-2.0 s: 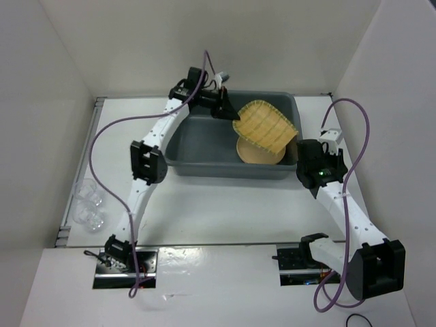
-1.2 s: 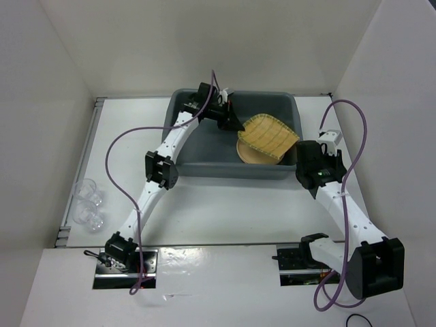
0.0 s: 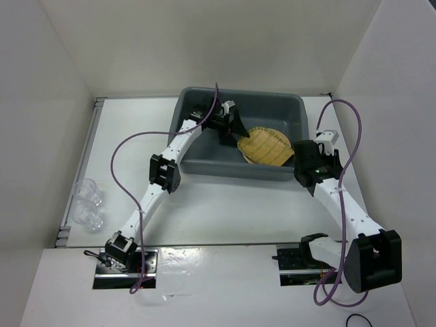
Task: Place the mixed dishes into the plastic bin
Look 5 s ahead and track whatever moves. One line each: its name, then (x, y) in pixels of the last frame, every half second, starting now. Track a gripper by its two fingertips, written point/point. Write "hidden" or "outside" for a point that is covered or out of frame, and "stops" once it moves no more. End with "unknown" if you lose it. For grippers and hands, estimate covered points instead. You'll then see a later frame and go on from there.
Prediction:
clear plastic cup: (89, 193) (89, 193) (89, 193) (98, 171) (118, 127) (137, 83) (181, 107) (213, 148) (217, 151) stops
robot's left gripper: (238, 145)/(248, 136) (166, 75)/(189, 65) (80, 174)/(100, 157) (82, 186)/(100, 172) (99, 179)/(99, 179) (119, 76)/(120, 76) (213, 144)/(214, 144) (221, 151)/(222, 151) (214, 141)/(234, 147) (107, 129)/(130, 114) (82, 198)/(95, 178)
robot's right gripper: (339, 170)/(343, 171) (337, 169)/(341, 170) (332, 168)/(336, 168) stops

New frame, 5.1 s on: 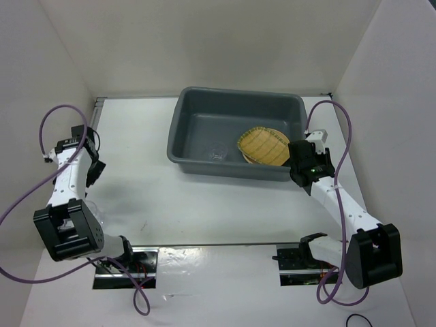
woven bamboo tray: (264, 146) (264, 146) (264, 146) (264, 146) (264, 146) (264, 146) (263, 145) (261, 144) (257, 143) (253, 141) (252, 135)
gray plastic bin: (238, 134) (238, 134) (238, 134) (238, 134) (238, 134) (238, 134) (237, 133) (235, 132) (231, 130) (227, 127) (227, 123)
round tan plate: (266, 146) (266, 146) (266, 146) (266, 146) (266, 146) (266, 146) (265, 146) (263, 145) (259, 144) (255, 142) (254, 136)
clear plastic cup: (88, 215) (88, 215) (83, 184) (125, 122) (202, 98) (212, 135) (211, 136) (208, 132) (206, 130) (203, 127) hidden
robot's left gripper: (82, 199)/(95, 179) (88, 209)/(98, 191) (87, 179)/(87, 179) (117, 105)/(117, 105) (212, 94)/(212, 94) (218, 133)/(218, 133) (207, 122)/(227, 127) (138, 90)/(167, 84) (173, 163)/(196, 162) (192, 170)/(214, 173) (200, 161)/(221, 164)
robot's right gripper: (328, 169)/(333, 169) (328, 169)/(333, 169) (328, 169)/(334, 169) (328, 169)/(333, 169) (327, 170)/(332, 170) (326, 171)/(331, 171) (319, 172)/(335, 171) (316, 171)/(338, 169) (311, 169)/(333, 167) (294, 177)/(315, 167) (284, 172)/(303, 160)

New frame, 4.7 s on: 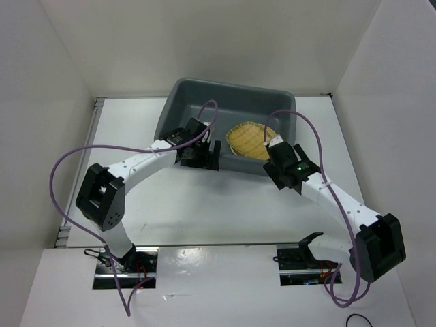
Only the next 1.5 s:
woven bamboo tray: (252, 140) (251, 131) (252, 125) (252, 121)
gray plastic bin: (226, 127) (228, 120) (228, 116) (226, 113)
round tan plate: (254, 141) (253, 132) (254, 127) (253, 122)
clear plastic cup: (204, 127) hidden hidden (200, 115)
robot's left gripper: (196, 166)/(217, 169) (201, 159)/(221, 162) (196, 162)/(217, 165) (188, 155)/(210, 158)
robot's right gripper: (286, 178)/(305, 166) (287, 162)/(307, 150) (288, 154)/(308, 145) (288, 148)/(310, 141)

